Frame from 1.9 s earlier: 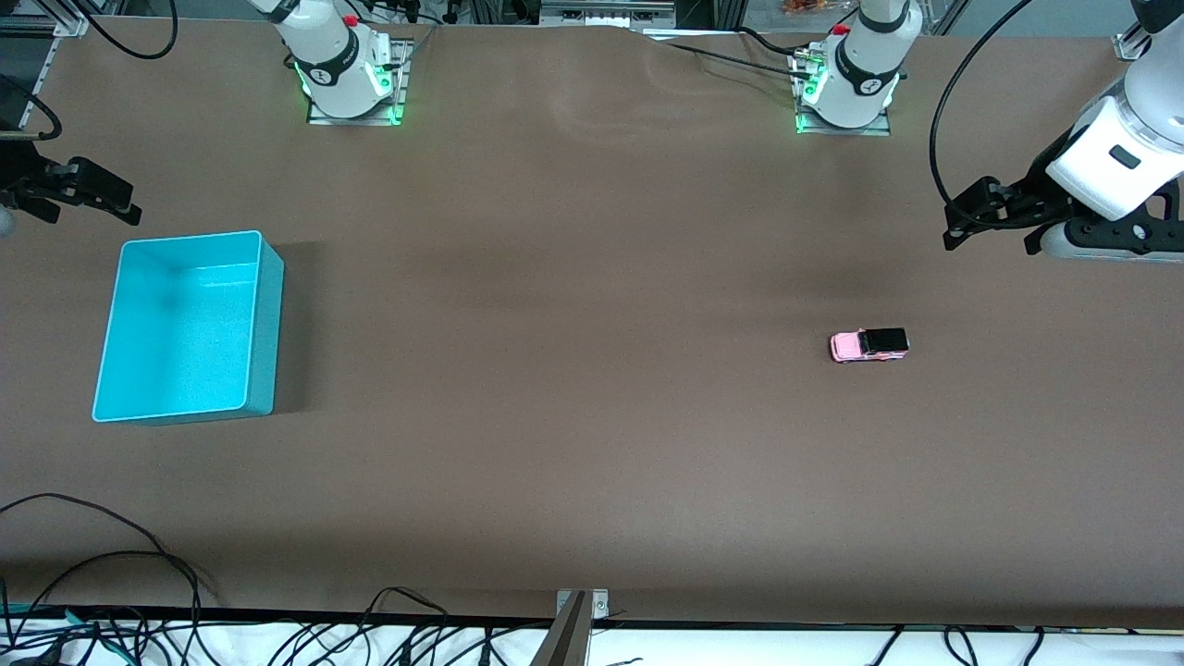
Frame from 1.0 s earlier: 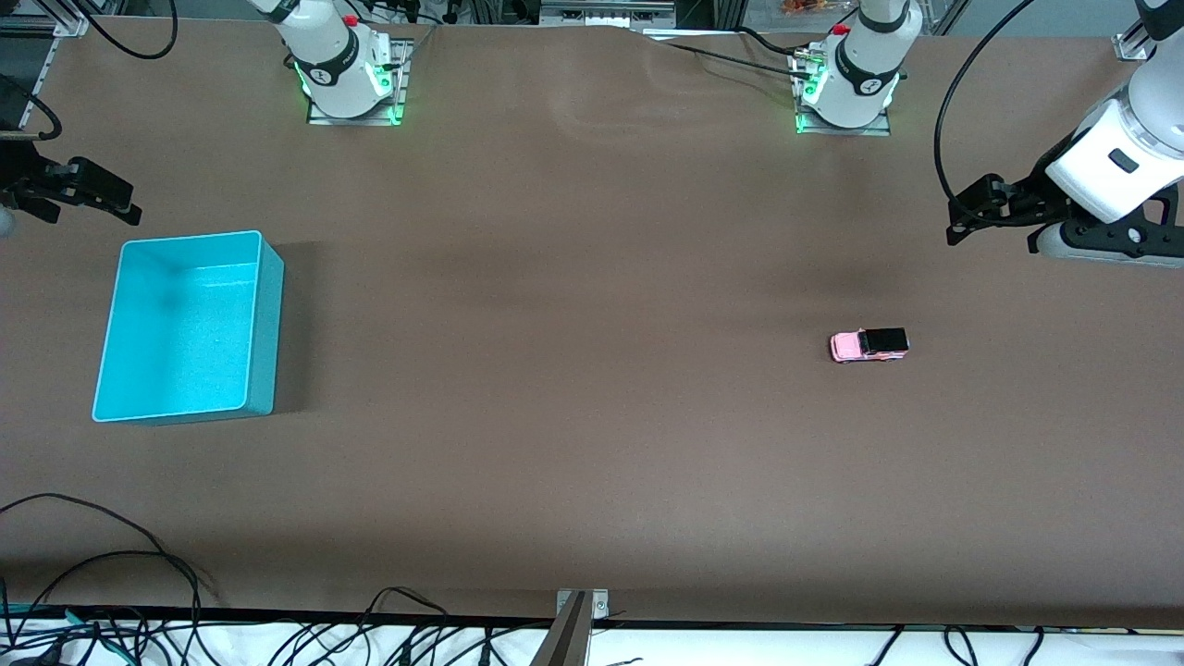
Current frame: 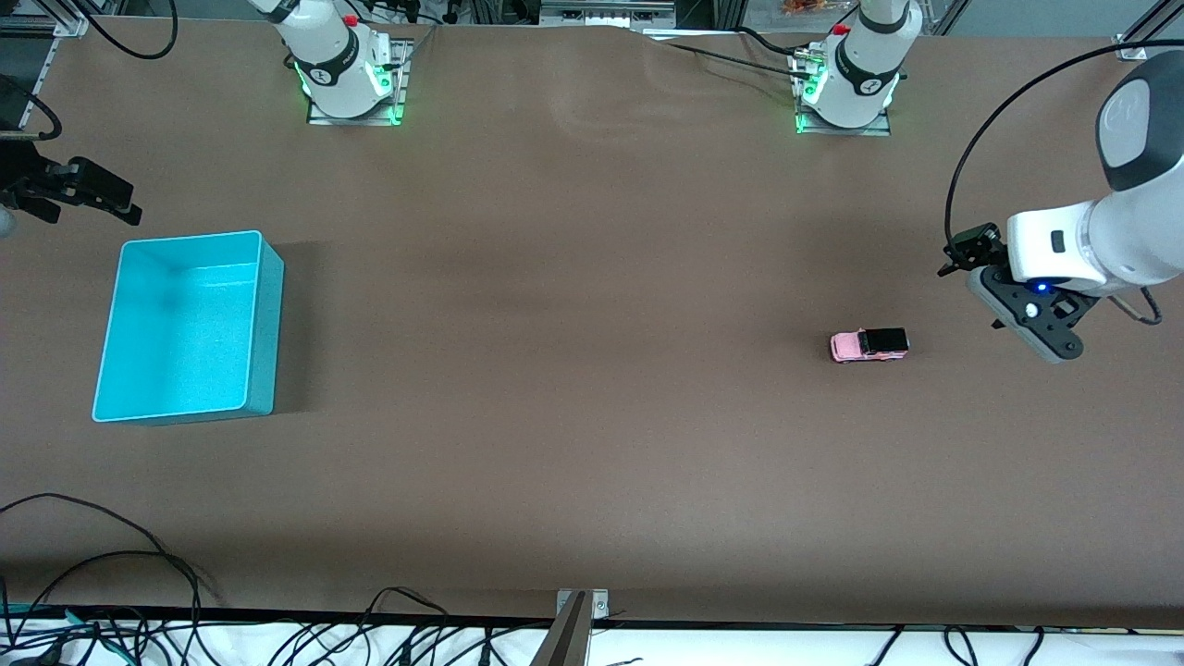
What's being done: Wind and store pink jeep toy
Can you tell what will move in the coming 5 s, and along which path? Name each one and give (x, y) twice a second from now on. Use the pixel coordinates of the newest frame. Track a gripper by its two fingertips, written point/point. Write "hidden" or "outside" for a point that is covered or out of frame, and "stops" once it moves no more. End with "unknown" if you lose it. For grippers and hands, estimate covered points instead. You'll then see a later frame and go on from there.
pink toy jeep: (868, 344) (868, 344) (868, 344) (868, 344) (868, 344) (867, 344) (865, 344) (883, 344) (944, 346) (973, 345) (990, 345)
robot's left gripper: (947, 271)/(996, 318) (933, 293)/(967, 345) (890, 297)/(910, 346) (878, 305)/(889, 352) (875, 317)/(883, 363) (874, 328)/(878, 360) (871, 332)/(874, 357) (881, 333)/(884, 357) (952, 336)/(954, 360) (998, 337)/(1002, 362) (1017, 338)/(1021, 362)

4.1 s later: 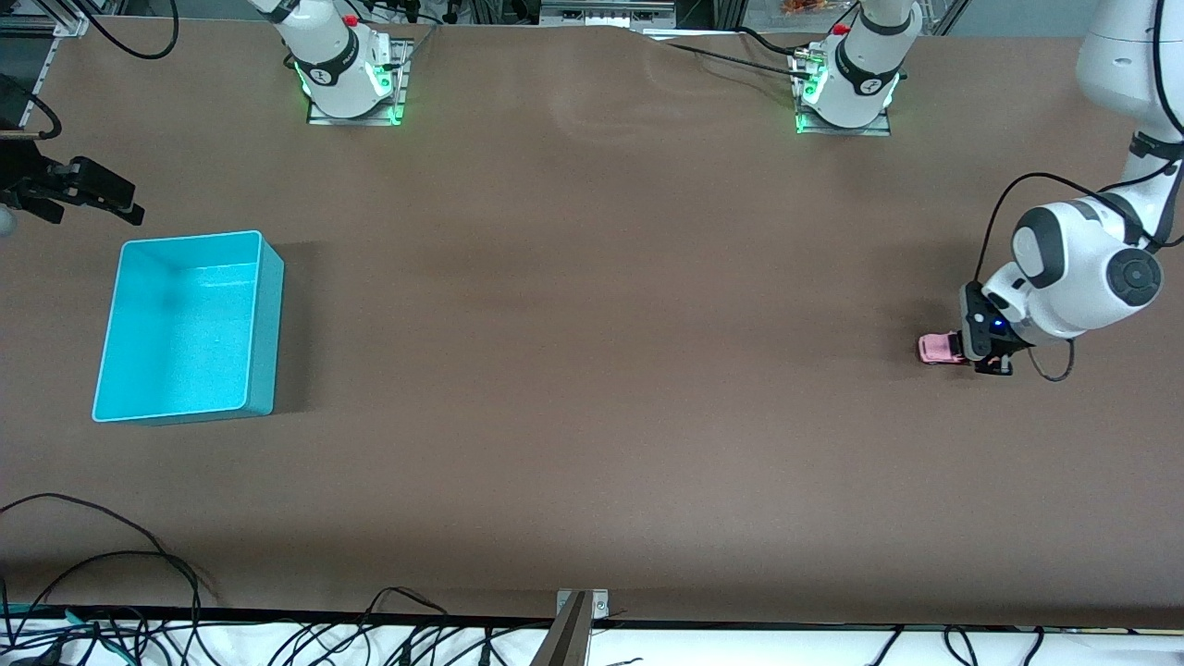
pink toy jeep: (958, 346) (976, 345) (994, 345) (998, 344) (947, 344) (831, 344) (666, 344) (460, 340) (365, 337) (344, 336) (323, 334)
robot's left gripper: (962, 336)/(965, 361) (1005, 337)/(1008, 362) (1017, 338)/(1021, 362) (1015, 326)/(1019, 372) (1045, 320)/(1052, 371) (1054, 324)/(1072, 377) (1036, 312)/(1066, 365) (1021, 299)/(1059, 350) (1011, 294)/(1067, 339) (1014, 291)/(1082, 320) (985, 257)/(1056, 276)

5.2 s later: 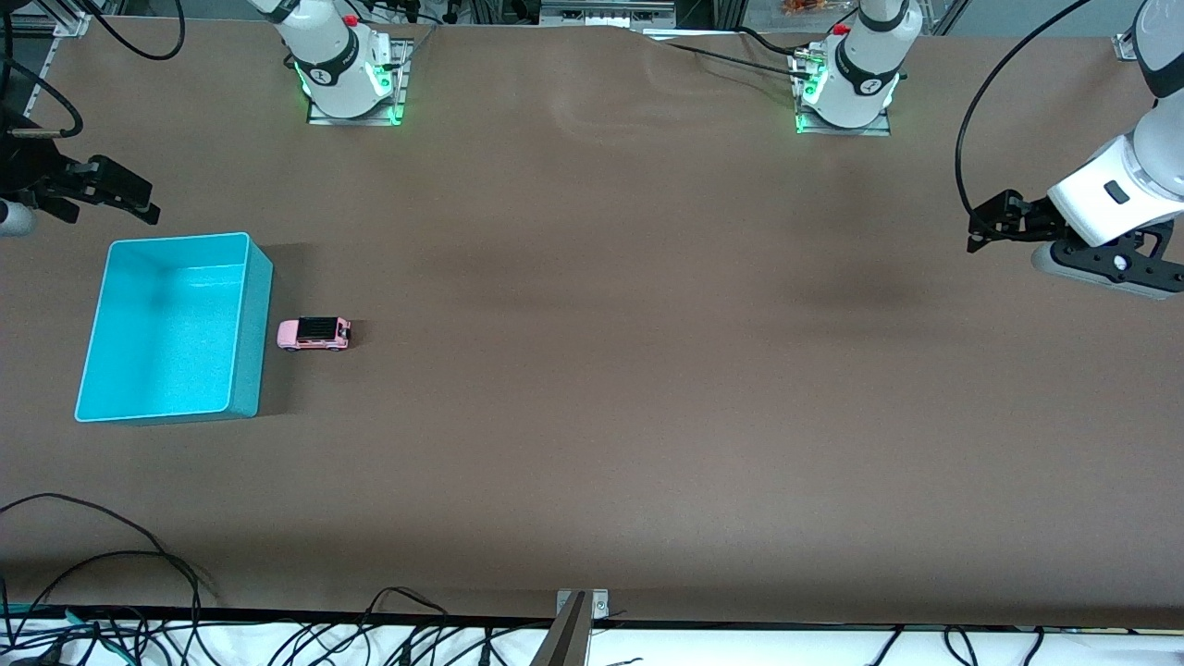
robot's right gripper: (78, 216)/(152, 217) (85, 215)/(159, 216) (100, 221)/(172, 223) (136, 248)/(202, 250) (203, 287)/(262, 292) (256, 307)/(305, 317) (280, 306)/(313, 336) (303, 304)/(317, 345) (315, 300)/(323, 342) (311, 302)/(318, 344) (311, 317)/(314, 341)

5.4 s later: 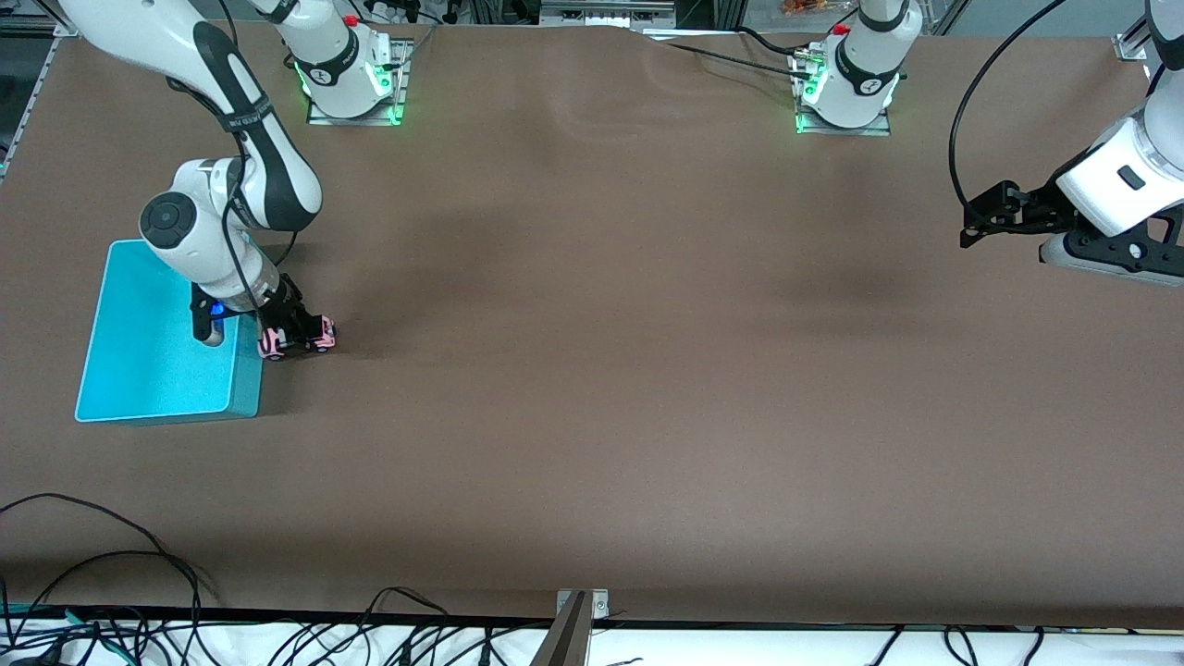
pink toy jeep: (298, 339) (282, 323) (253, 317) (220, 313) (188, 310) stops
robot's right gripper: (307, 323)/(310, 347) (290, 305)/(304, 327) (224, 304)/(247, 321) (154, 280)/(182, 288) (169, 290)/(197, 295) (166, 290)/(200, 301) (157, 286)/(205, 301) (127, 278)/(181, 293) (90, 238)/(149, 255) (100, 211)/(161, 226) (132, 215)/(200, 222)

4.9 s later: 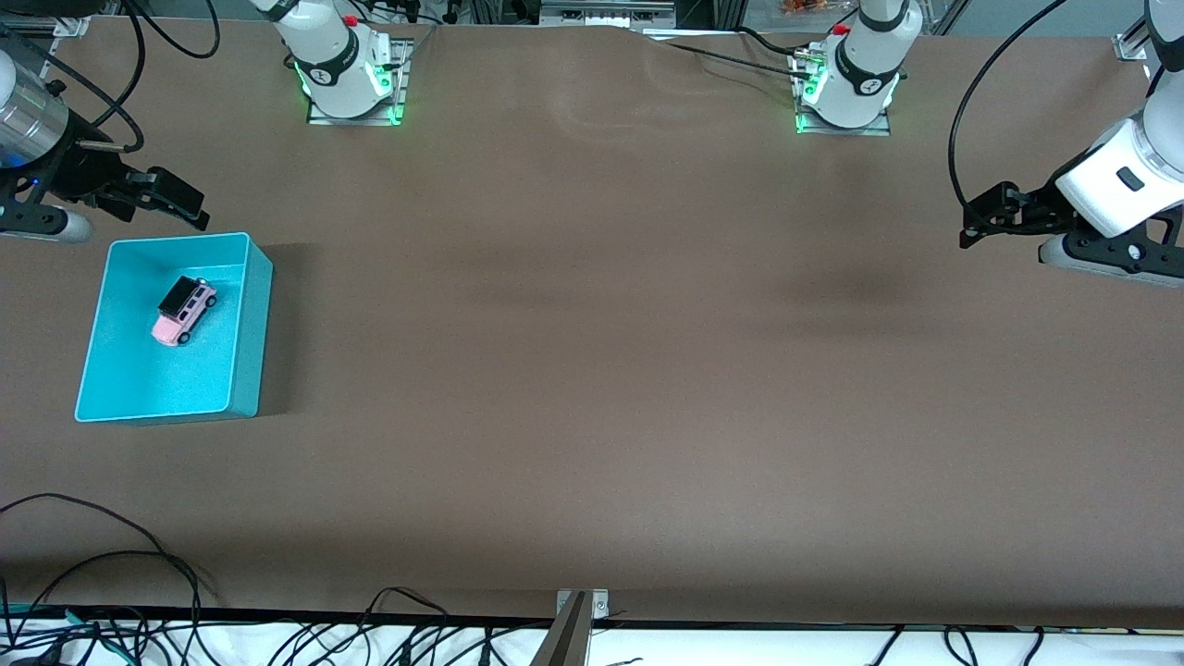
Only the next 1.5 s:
robot's left gripper: (965, 240)/(1037, 254) (965, 240)/(1037, 254) (957, 243)/(1027, 257) (945, 262)/(1012, 276)

